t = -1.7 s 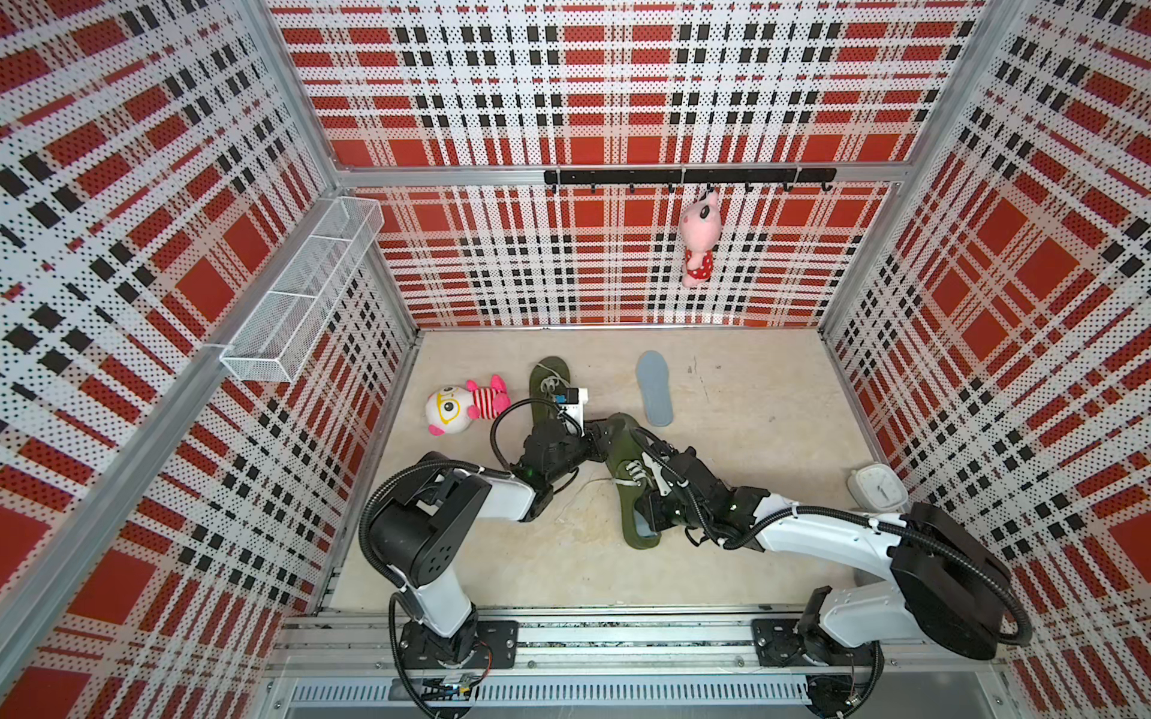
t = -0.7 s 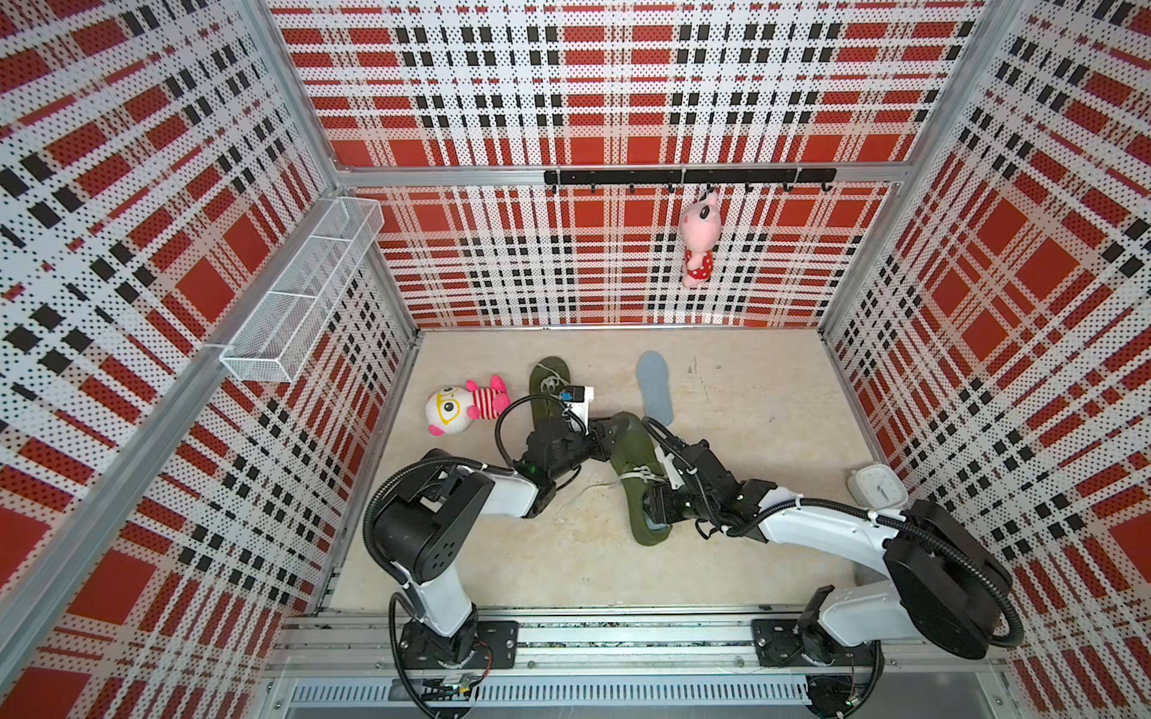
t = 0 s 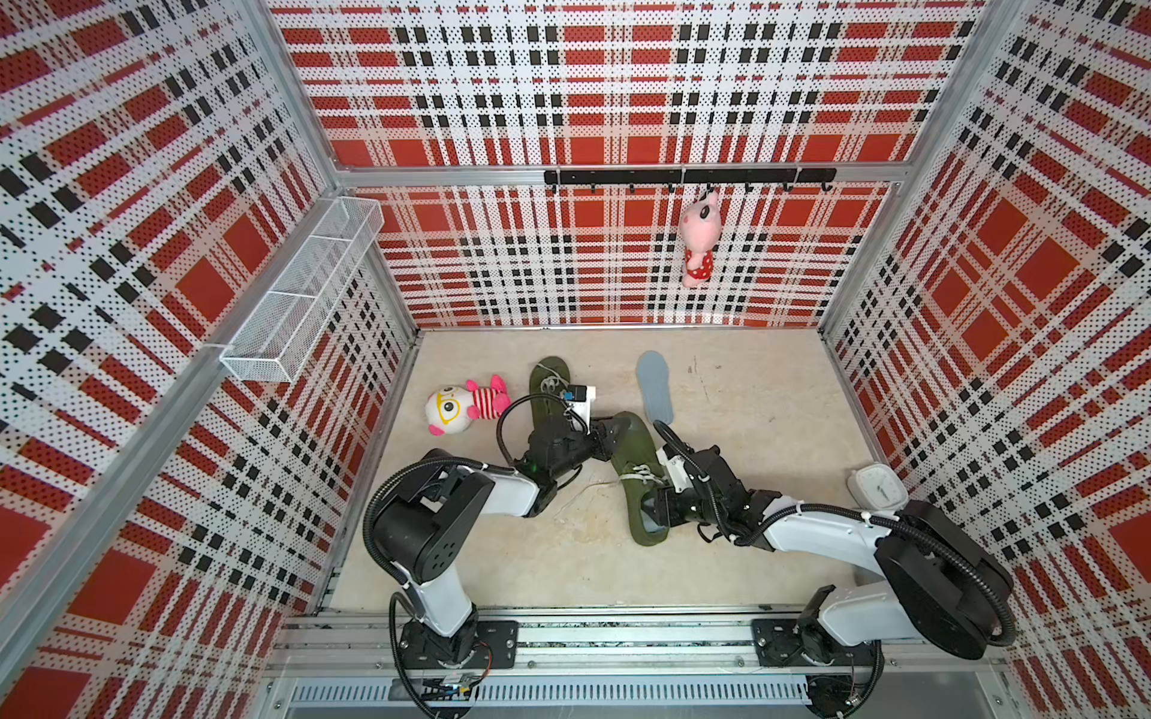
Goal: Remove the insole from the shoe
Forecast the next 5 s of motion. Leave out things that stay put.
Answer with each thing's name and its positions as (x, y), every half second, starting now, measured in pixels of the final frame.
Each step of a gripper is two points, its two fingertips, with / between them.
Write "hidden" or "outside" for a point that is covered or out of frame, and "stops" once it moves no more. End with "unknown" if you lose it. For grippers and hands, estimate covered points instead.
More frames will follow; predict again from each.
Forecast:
green lace-up shoe: (640, 478) (639, 478) (639, 476) (633, 466) (632, 467) (630, 467) (623, 470) (623, 474) (624, 475) (621, 475) (608, 454)
blue-grey insole: (642, 480) (642, 481) (641, 483) (637, 477) (639, 484) (643, 493) (637, 497) (636, 502) (638, 505) (644, 511) (660, 521)
robot's left gripper: (621, 421)/(630, 423) (624, 421)/(633, 423) (629, 418)/(638, 421) (623, 406)/(635, 411) (617, 408)/(630, 412) (614, 407)/(626, 412) (605, 411)/(617, 415) (604, 416)/(614, 419) (603, 416)/(614, 419) (600, 417)/(610, 420) (587, 398)/(598, 400)
robot's right gripper: (639, 505)/(655, 501) (643, 507)/(650, 504) (651, 502)/(652, 502) (643, 487)/(644, 487) (653, 496)/(654, 496) (664, 510)/(664, 510) (663, 492)/(681, 489) (652, 513)/(663, 510) (651, 520)/(654, 519) (662, 524)/(663, 524) (683, 540)/(684, 540)

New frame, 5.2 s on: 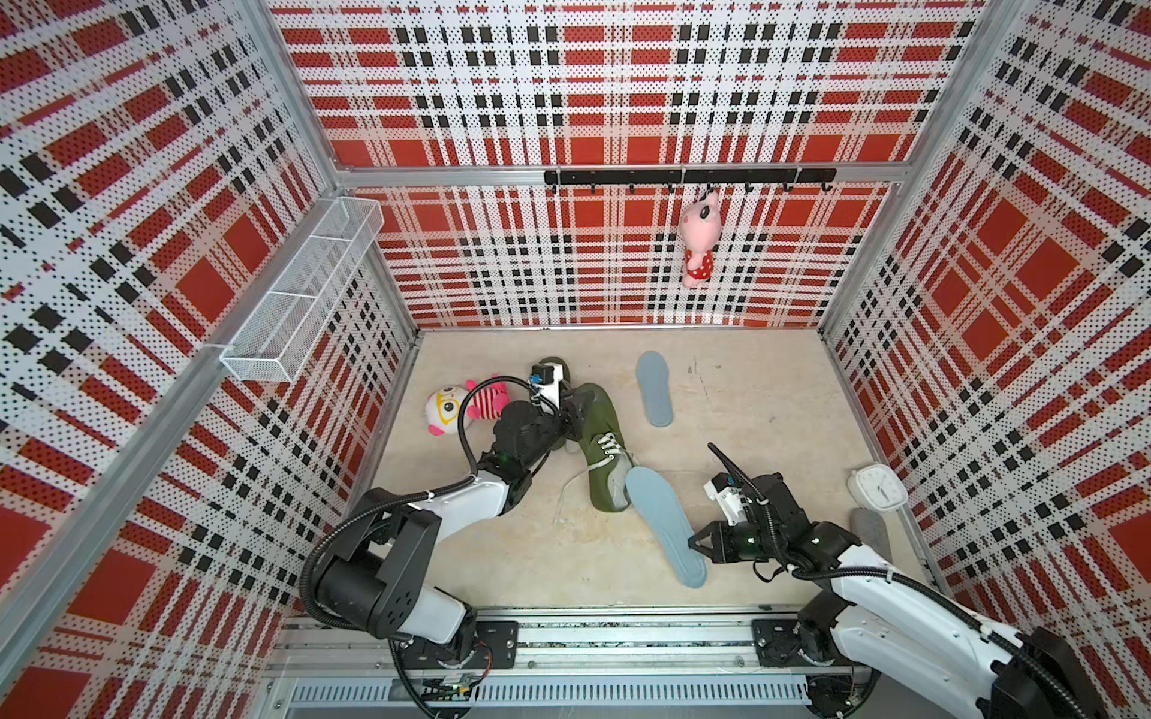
green lace-up shoe: (602, 446) (586, 421) (581, 442) (577, 453) (577, 454) (582, 454) (598, 449) (607, 444) (612, 433) (616, 423) (605, 401)
blue-grey insole: (665, 525) (703, 482) (696, 395) (685, 385) stops
robot's left gripper: (582, 391)/(593, 394) (561, 366)/(572, 368) (553, 377)/(564, 381) (552, 387)/(563, 391) (552, 388)/(562, 392) (555, 389)/(565, 392) (569, 389)/(577, 387) (575, 392)/(584, 391) (571, 390)/(580, 388) (481, 361)/(514, 359) (445, 389)/(485, 379)
robot's right gripper: (691, 543)/(692, 543) (717, 503)/(718, 503) (708, 412)/(709, 413) (697, 400)/(698, 400) (694, 398)/(703, 404) (717, 385)/(737, 391) (642, 428)/(668, 412) (597, 452)/(620, 436) (610, 445)/(611, 444) (622, 413)/(624, 413) (607, 386)/(609, 386)

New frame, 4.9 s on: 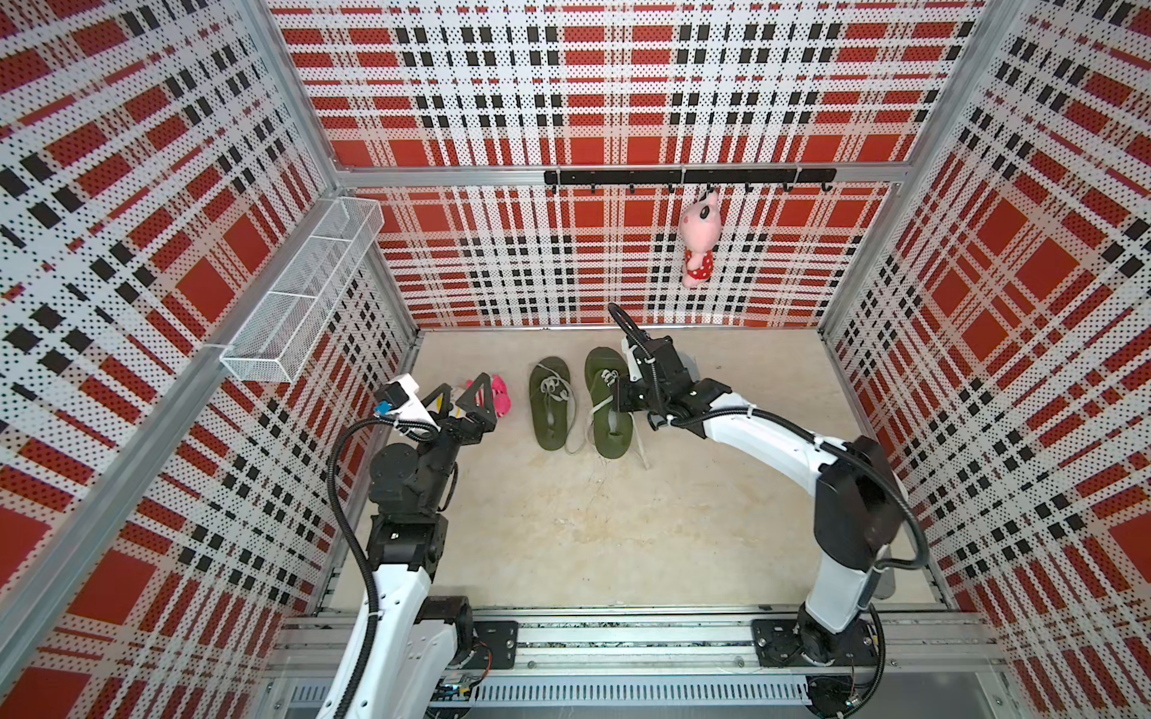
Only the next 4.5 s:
robot's left gripper: (447, 385)/(485, 376) (443, 400)/(484, 389) (444, 403)/(485, 392) (448, 407)/(486, 393) (434, 431)/(471, 409) (422, 439)/(465, 419) (431, 433)/(475, 420) (441, 426)/(485, 417) (443, 433)/(488, 427) (444, 417)/(489, 409)
robot's right gripper: (611, 388)/(613, 387) (595, 379)/(597, 379) (589, 383)/(593, 384) (604, 374)/(630, 372) (713, 385)/(759, 388) (758, 433)/(804, 437) (748, 426)/(793, 426) (749, 415)/(794, 415) stops

